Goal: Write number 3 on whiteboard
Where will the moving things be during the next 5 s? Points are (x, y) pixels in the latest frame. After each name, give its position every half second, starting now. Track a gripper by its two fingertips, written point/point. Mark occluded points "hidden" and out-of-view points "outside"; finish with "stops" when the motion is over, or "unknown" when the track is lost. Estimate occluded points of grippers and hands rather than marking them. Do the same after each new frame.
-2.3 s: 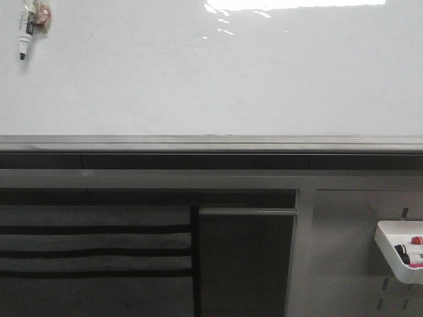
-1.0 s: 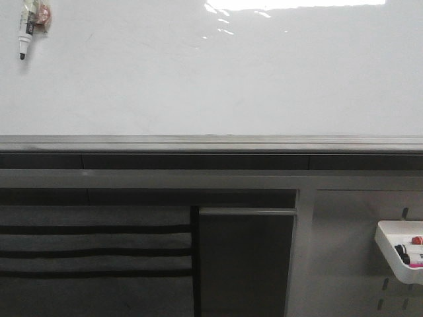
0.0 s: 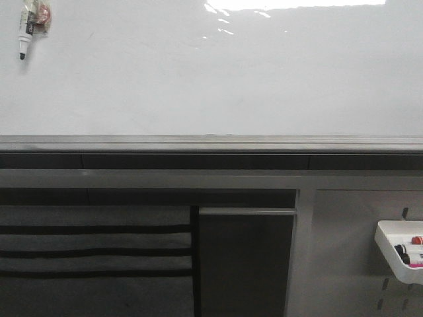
black marker with taped red magnet: (30, 17) (30, 17) (30, 17) (30, 17) (30, 17) (30, 17) (30, 17) (30, 18) (28, 20) (26, 22) (51, 15)
left gripper: outside outside outside outside outside outside (45, 24)/(33, 0) (48, 40)/(43, 6) (37, 47)/(37, 10) (25, 54)/(31, 15) (28, 55)/(32, 40)

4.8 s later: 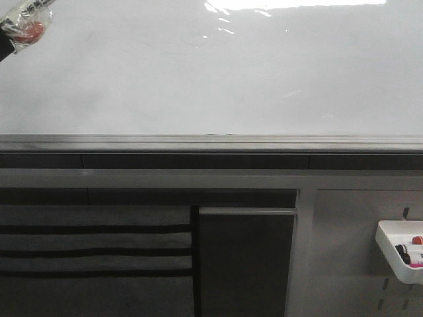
black marker with taped red magnet: (25, 18) (89, 9) (114, 13) (114, 14) (114, 13) (115, 13) (116, 13) (118, 12) (129, 9) hidden hidden
left gripper: (8, 53)/(9, 36) (58, 59)/(66, 48) (70, 79)/(81, 67) (69, 80)/(80, 68) (69, 80)/(80, 68) (70, 79)/(81, 68) (71, 79)/(82, 67) (74, 78)/(84, 66) (86, 74)/(94, 61) outside outside

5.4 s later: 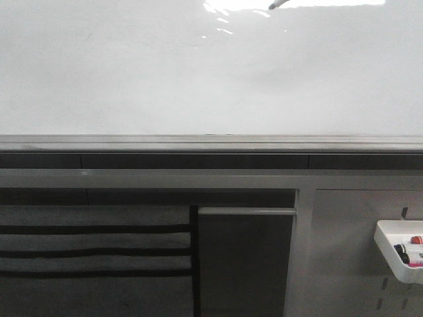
black marker with taped red magnet: hidden (349, 23) (274, 17) (267, 43) (260, 70) (252, 96) (247, 33) (262, 37) (262, 36) (247, 35) (159, 34)
left gripper: outside outside outside outside outside outside outside (151, 72)/(156, 37) (210, 98)/(213, 78) (200, 92)/(203, 74) (135, 77)/(141, 57)
right gripper: outside (373, 15)/(390, 20) (290, 4)/(305, 9) (278, 33)/(294, 37) (267, 62)/(284, 65) (256, 90)/(273, 93) (275, 22)/(290, 24) (302, 29)/(314, 22) (301, 28)/(313, 22) (301, 28)/(313, 21) outside

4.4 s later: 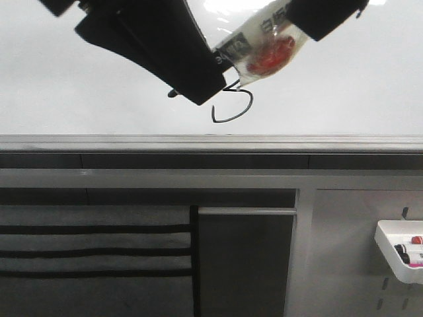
black marker with taped red magnet: (262, 35) (188, 34) (43, 32) (45, 40) (48, 44) stops
left gripper: (211, 95)/(213, 78) (159, 79)/(163, 61) (41, 73)/(53, 41) (46, 78)/(58, 48) (51, 79)/(58, 48) outside outside outside outside outside outside

